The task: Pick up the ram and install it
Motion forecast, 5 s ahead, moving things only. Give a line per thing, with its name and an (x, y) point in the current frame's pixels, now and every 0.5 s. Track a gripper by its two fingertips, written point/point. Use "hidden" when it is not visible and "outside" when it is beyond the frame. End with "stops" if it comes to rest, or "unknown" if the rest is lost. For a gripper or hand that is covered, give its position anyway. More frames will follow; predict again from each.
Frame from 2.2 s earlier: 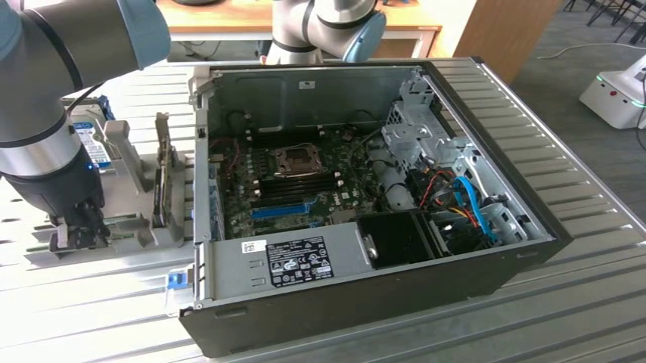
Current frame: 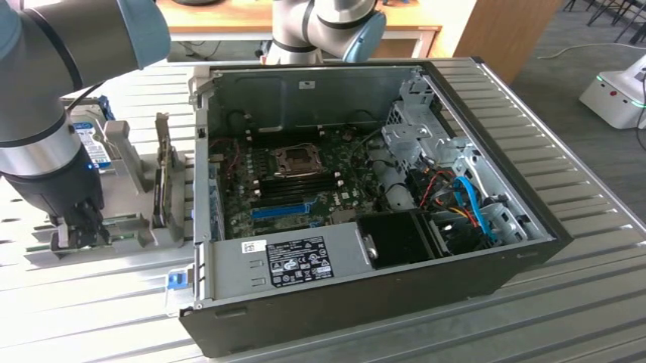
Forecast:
green RAM stick: (81, 244) (80, 243) (79, 242) (77, 240) (76, 238) (74, 235) (72, 233) (70, 230) (66, 227) (63, 224) (60, 220)
robot gripper: (97, 243)/(98, 241) (96, 242)/(97, 240) (95, 241)/(96, 239) (93, 239)/(94, 237) (92, 237)/(93, 235) (90, 234)/(91, 232) (88, 232)/(89, 230) (86, 229)/(87, 227) (83, 226)/(84, 224) (80, 223)/(81, 220) (77, 219)/(78, 217)

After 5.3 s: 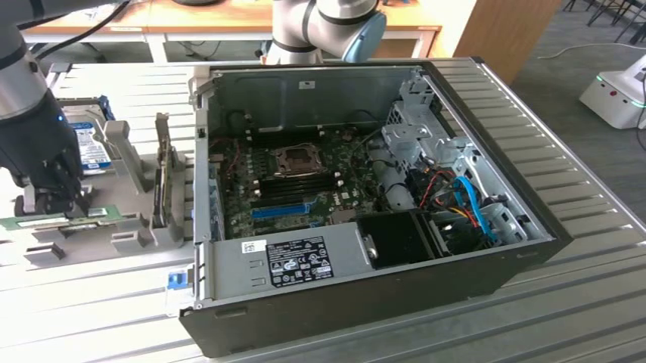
green RAM stick: (59, 218) (55, 214) (52, 210) (49, 205) (45, 200) (41, 195) (38, 190) (34, 185) (29, 179) (24, 173) (20, 167)
robot gripper: (76, 217)/(77, 215) (73, 212)/(74, 210) (69, 208)/(70, 206) (65, 203)/(66, 201) (61, 198)/(62, 196) (57, 193)/(58, 191) (53, 188)/(54, 186) (48, 183)/(49, 180) (44, 176)/(45, 174) (39, 170)/(40, 168) (34, 164)/(35, 162)

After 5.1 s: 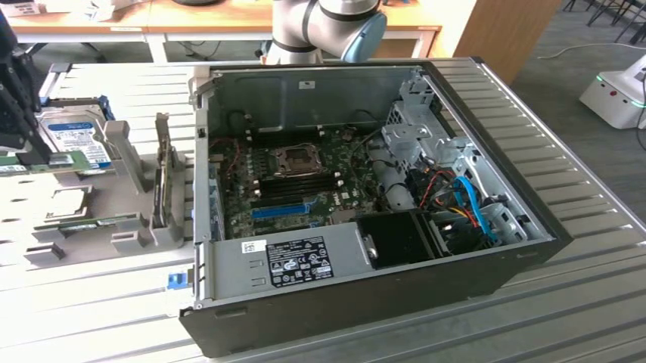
green RAM stick: (19, 165) (16, 160) (12, 155) (8, 150) (6, 147) (6, 147) (15, 146) (25, 144) (35, 143) (48, 142) (59, 141)
robot gripper: (33, 163)/(34, 161) (29, 158)/(30, 156) (25, 152)/(26, 150) (21, 147)/(22, 145) (18, 143)/(19, 141) (18, 143)/(19, 141) (28, 142)/(29, 140) (40, 141)/(41, 139) (53, 140)/(55, 138) (70, 139)/(71, 137) (83, 138)/(84, 136)

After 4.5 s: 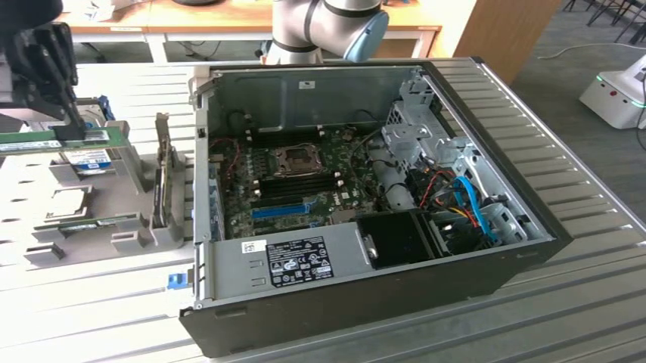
green RAM stick: (48, 142) (59, 141) (72, 140) (86, 138) (101, 137) (114, 137) (127, 136) (140, 135) (153, 133) (166, 133) (178, 132)
robot gripper: (70, 139)/(71, 137) (83, 138)/(84, 136) (96, 138)/(97, 136) (111, 136)/(112, 134) (125, 135)/(126, 133) (138, 134)/(139, 132) (151, 134)/(152, 132) (164, 133)/(165, 131) (176, 132)/(177, 130) (189, 131)/(190, 129) (201, 130)/(202, 128)

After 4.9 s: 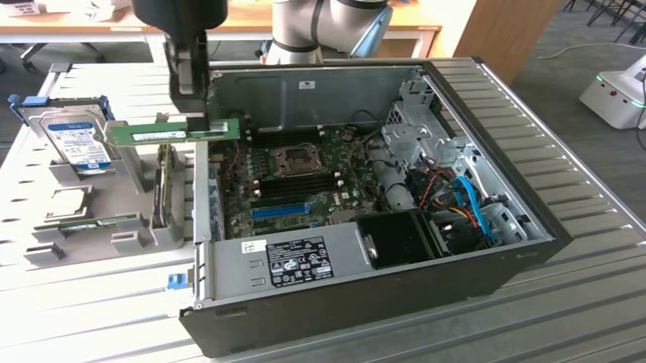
green RAM stick: (176, 132) (188, 131) (200, 130) (212, 129) (224, 128) (235, 127) (246, 127) (256, 126) (267, 125) (276, 125) (284, 124)
robot gripper: (199, 130)/(200, 128) (211, 129)/(212, 127) (223, 129)/(223, 127) (235, 128)/(235, 126) (247, 127)/(247, 125) (258, 126)/(258, 124) (269, 126)/(269, 124) (280, 125)/(280, 123) (290, 124)/(290, 122) (300, 124)/(300, 122) (308, 123)/(308, 121)

